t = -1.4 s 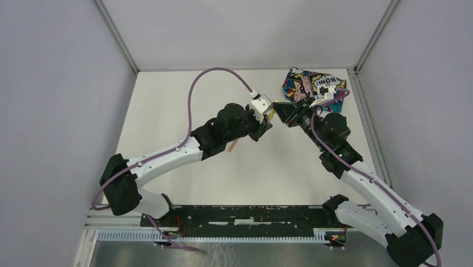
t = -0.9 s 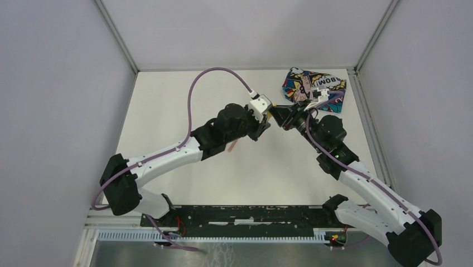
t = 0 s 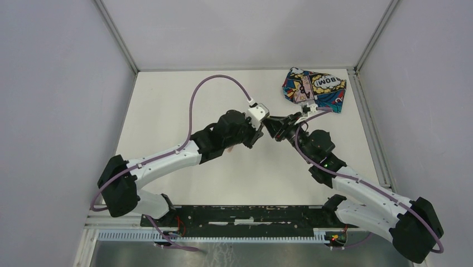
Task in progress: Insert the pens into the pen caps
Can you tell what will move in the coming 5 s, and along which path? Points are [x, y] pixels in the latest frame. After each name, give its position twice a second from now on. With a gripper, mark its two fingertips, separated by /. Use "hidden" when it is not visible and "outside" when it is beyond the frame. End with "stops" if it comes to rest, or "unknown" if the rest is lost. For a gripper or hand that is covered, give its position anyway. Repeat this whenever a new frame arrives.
yellow highlighter pen: hidden hidden [261, 119] [258, 123] [257, 122] [253, 121] [249, 122] hidden hidden hidden hidden
robot's left gripper: [261, 131]/[263, 133] [261, 128]/[263, 130] [264, 125]/[266, 127] [260, 128]/[262, 130] [260, 126]/[262, 128] [262, 115]/[264, 117] [250, 126]/[252, 128] [240, 146]/[242, 148] [241, 148]/[243, 150] [239, 151]/[242, 153] [236, 148]/[246, 154]
robot's right gripper: [262, 118]/[266, 117] [260, 116]/[263, 114] [261, 113]/[264, 112] [257, 118]/[260, 117] [257, 115]/[260, 114] [258, 104]/[268, 99] [263, 129]/[277, 122] [267, 143]/[282, 137] [268, 146]/[284, 141] stops

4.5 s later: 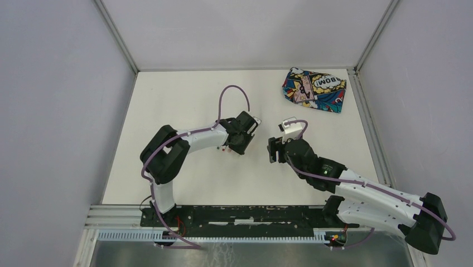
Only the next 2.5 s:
robot's left gripper: [240, 151]/[242, 153] [236, 148]/[246, 154] [232, 125]/[249, 133] [202, 105]/[222, 109] [163, 111]/[187, 108] [156, 122]/[179, 117]
robot's right gripper: [268, 146]/[285, 141] [268, 146]/[285, 140] [267, 143]/[287, 137] [277, 131]/[298, 122] [306, 118]/[332, 114] [310, 120]/[336, 117]

